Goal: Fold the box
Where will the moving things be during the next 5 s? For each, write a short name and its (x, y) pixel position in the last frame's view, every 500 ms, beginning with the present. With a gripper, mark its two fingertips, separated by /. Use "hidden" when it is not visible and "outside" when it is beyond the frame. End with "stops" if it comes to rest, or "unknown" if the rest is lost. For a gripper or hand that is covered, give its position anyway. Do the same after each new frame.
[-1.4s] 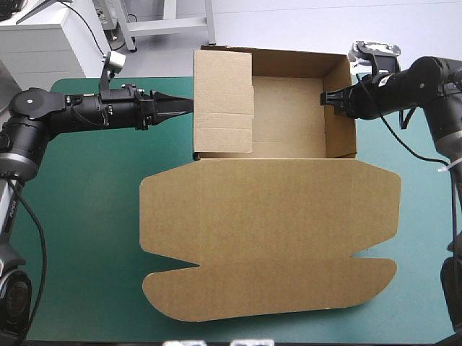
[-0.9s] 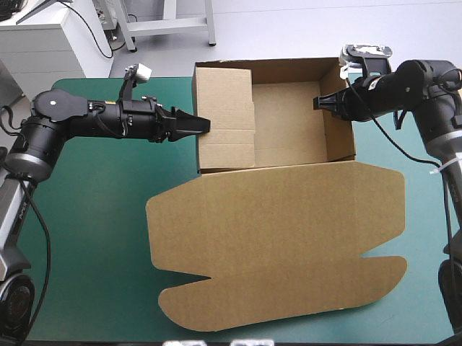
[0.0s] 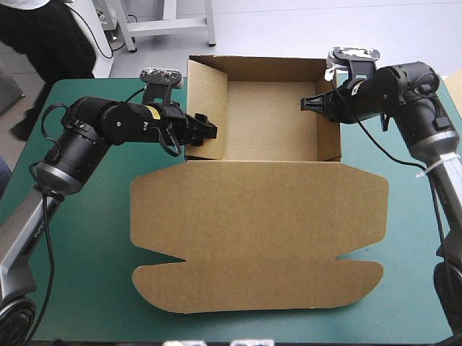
brown cardboard box: (260, 190) (256, 199) (254, 221) (254, 236) (258, 240) (260, 240) (261, 240) (261, 240) (261, 240) (261, 240) (278, 234)
left gripper: (204, 119)/(194, 130) (195, 131)/(189, 135) (194, 151)/(188, 153) (197, 165)/(191, 167) (204, 165)/(190, 165) (213, 157)/(185, 153) (192, 183)/(166, 173) (162, 219)/(144, 202) (144, 263)/(129, 244) (141, 286)/(125, 267) (141, 287)/(124, 266)
right gripper: (326, 115)/(334, 114) (322, 120)/(330, 120) (313, 139)/(321, 138) (307, 154)/(315, 153) (301, 152)/(318, 150) (292, 143)/(322, 139) (290, 140)/(323, 136) (290, 138)/(323, 135) (289, 147)/(321, 142) (297, 156)/(315, 152) (317, 152)/(325, 150)

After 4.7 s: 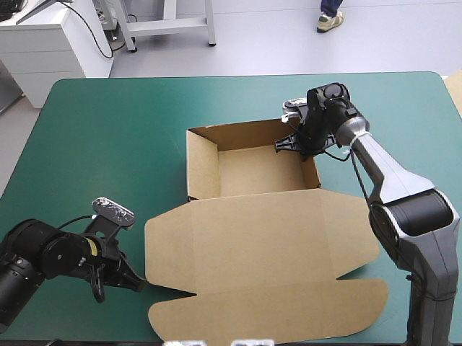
brown cardboard box: (261, 240) (301, 223) (369, 194) (400, 195) (404, 194) stops
left gripper: (141, 287)/(124, 266) (141, 287)/(124, 266) (141, 288)/(125, 266) (143, 290)/(127, 268) (144, 290)/(129, 267) (147, 286)/(134, 261) (152, 278)/(139, 255) (156, 273)/(144, 251) (153, 286)/(142, 259) (150, 299)/(141, 267) (147, 311)/(140, 275)
right gripper: (303, 156)/(311, 154) (346, 148)/(354, 147) (431, 141)/(438, 142) outside outside (433, 100)/(447, 109) (376, 124)/(394, 129) (326, 150)/(347, 151) (338, 203)/(357, 193) (349, 257)/(367, 235) (359, 303)/(375, 272)

